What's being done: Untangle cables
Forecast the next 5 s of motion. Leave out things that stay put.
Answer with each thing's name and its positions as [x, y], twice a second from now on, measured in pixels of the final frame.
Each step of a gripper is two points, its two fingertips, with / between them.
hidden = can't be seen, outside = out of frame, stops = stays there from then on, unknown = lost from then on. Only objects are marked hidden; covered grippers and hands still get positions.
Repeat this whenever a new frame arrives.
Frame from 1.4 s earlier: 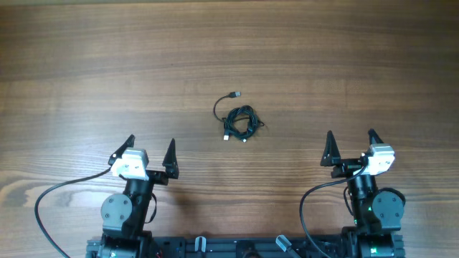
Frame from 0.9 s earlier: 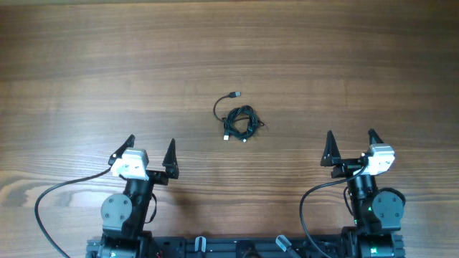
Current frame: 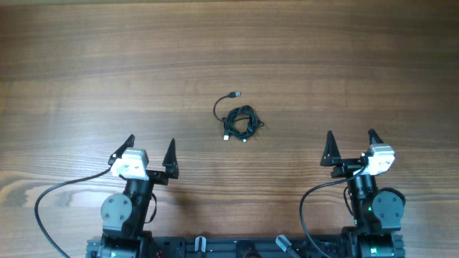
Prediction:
black cable bundle: [240, 120] [240, 120] [240, 120] [240, 120] [240, 120] [240, 120] [239, 120] [238, 120] [229, 115] [220, 113] [219, 115]
robot's left gripper: [134, 136]/[172, 140] [135, 135]/[172, 139] [136, 134]/[173, 138] [149, 118]/[184, 127] [162, 119]/[194, 131] [181, 84]/[218, 87] [212, 109]/[232, 113] [232, 118]/[234, 119] [217, 123]/[218, 123] [216, 104]/[216, 104] [207, 106]/[207, 106]
robot's right gripper: [330, 132]/[369, 130] [330, 132]/[369, 130] [330, 132]/[369, 130] [330, 132]/[369, 130] [330, 132]/[369, 130] [329, 132]/[368, 130] [329, 132]/[368, 130] [329, 132]/[368, 130] [329, 132]/[368, 130] [315, 138]/[331, 134] [265, 129]/[267, 123]

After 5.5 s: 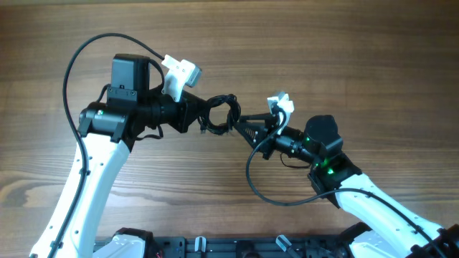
black cable bundle: [220, 115] [220, 116] [226, 118] [232, 118] [240, 120] [217, 118] [221, 129] [228, 135] [231, 134] [205, 103] [212, 102]
robot's left gripper: [208, 105]/[209, 106] [232, 118]/[232, 118] [220, 108]/[220, 108] [224, 109]/[224, 109] [240, 123]/[240, 123] [194, 103]/[194, 103] [223, 131]/[223, 131] [225, 129]/[225, 129] [231, 137]/[231, 137] [194, 84]/[194, 84] [206, 91]/[206, 91]
robot's right gripper: [235, 124]/[239, 120] [232, 122]/[232, 122] [230, 127]/[240, 123] [232, 128]/[234, 127] [233, 117]/[233, 117] [255, 115]/[270, 109] [256, 120]/[256, 122] [243, 108]/[243, 114] [247, 101]/[247, 101] [241, 119]/[242, 120] [257, 106]/[259, 101]

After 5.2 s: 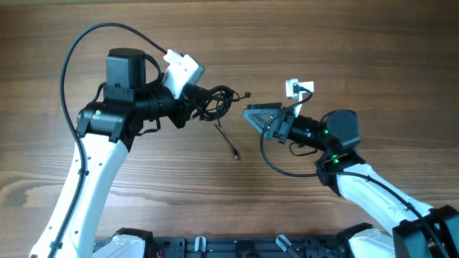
black cable bundle: [217, 105] [231, 116] [230, 108] [200, 83] [218, 107] [220, 103] [211, 89] [213, 95] [218, 105] [220, 109] [221, 113]
robot's left gripper: [209, 95]/[209, 95] [223, 103]/[223, 103] [188, 101]/[217, 99] [196, 87]/[197, 87] [220, 112]/[220, 113] [220, 97]/[220, 97] [213, 92]/[214, 92] [213, 97]/[213, 97] [213, 106]/[213, 106] [218, 114]/[219, 115] [214, 111]/[214, 111]
robot's right gripper: [244, 112]/[248, 108] [230, 113]/[242, 105] [240, 102]/[240, 102] [233, 119]/[240, 116] [243, 109]/[248, 104] [231, 126]/[235, 122] [250, 101]/[257, 96] [240, 109]/[247, 100] [220, 119]/[224, 114] [252, 99]/[252, 99] [259, 104]/[282, 101]

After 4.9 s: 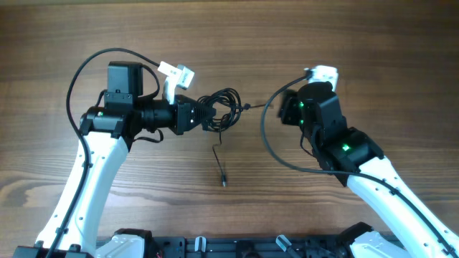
black cable bundle: [222, 113] [220, 113] [221, 113] [225, 115] [218, 113] [220, 115] [224, 119] [221, 115] [219, 111] [213, 107] [207, 106]
robot's left gripper: [214, 112]/[214, 112] [213, 110]/[213, 110] [213, 111]/[213, 111] [216, 113]/[216, 113] [210, 110]/[210, 110] [211, 110]/[211, 110] [219, 115]/[219, 115] [219, 111]/[219, 111] [219, 105]/[219, 105] [211, 101]/[211, 101] [205, 101]/[206, 101]
robot's right gripper: [280, 93]/[304, 96] [236, 109]/[246, 100] [240, 100]/[240, 100] [253, 98]/[259, 97] [237, 109]/[247, 103] [237, 101]/[249, 95] [237, 102]/[249, 96] [234, 110]/[245, 103] [222, 130]/[229, 123] [225, 109]/[236, 102] [220, 119]/[226, 116]

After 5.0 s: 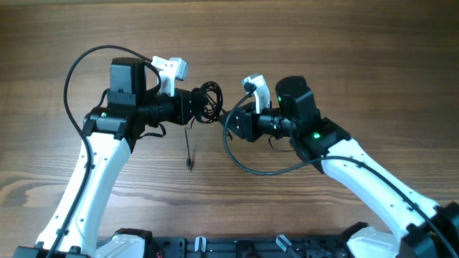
black cable bundle: [207, 106] [217, 110] [226, 104] [217, 103] [229, 128] [234, 134] [234, 132] [232, 130] [231, 125] [230, 117] [227, 127]
robot's left gripper: [205, 101]/[206, 101] [219, 110]/[219, 110] [213, 101]/[213, 101] [204, 97]/[204, 97] [216, 124]/[216, 124] [224, 131]/[224, 132] [223, 113]/[226, 132] [208, 110]/[211, 116] [196, 104]/[197, 105] [164, 94]/[181, 98] [194, 108]/[202, 112]
robot's right gripper: [220, 119]/[226, 116] [240, 114]/[240, 114] [305, 96]/[305, 96] [270, 98]/[292, 84] [251, 124]/[255, 98] [234, 123]/[234, 107] [234, 117]/[234, 117] [234, 115]/[234, 115] [234, 113]/[234, 113] [235, 111]/[236, 111] [234, 127]/[234, 126]

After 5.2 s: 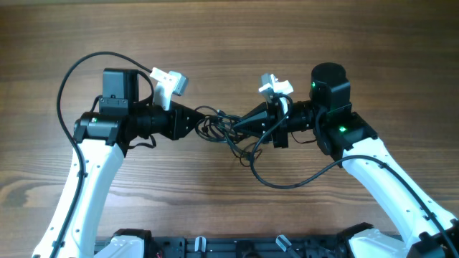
black cable bundle: [226, 131] [226, 131] [227, 128] [228, 129] [226, 131] [221, 134] [216, 139] [216, 146] stops
robot's left gripper: [197, 114]/[204, 118] [178, 120]/[200, 127] [181, 115]/[199, 116] [189, 105]/[214, 108] [185, 114]/[206, 123] [174, 101]/[186, 96] [148, 105]/[168, 91] [199, 89]/[216, 104] [237, 105]/[238, 121] [228, 99]/[232, 114] [246, 118]/[246, 122]
robot's right gripper: [234, 127]/[234, 127] [234, 127]/[234, 126] [234, 127]/[234, 126] [234, 128]/[234, 127] [234, 128]/[234, 127] [234, 122]/[234, 121] [234, 125]/[234, 125] [238, 136]/[237, 135] stops

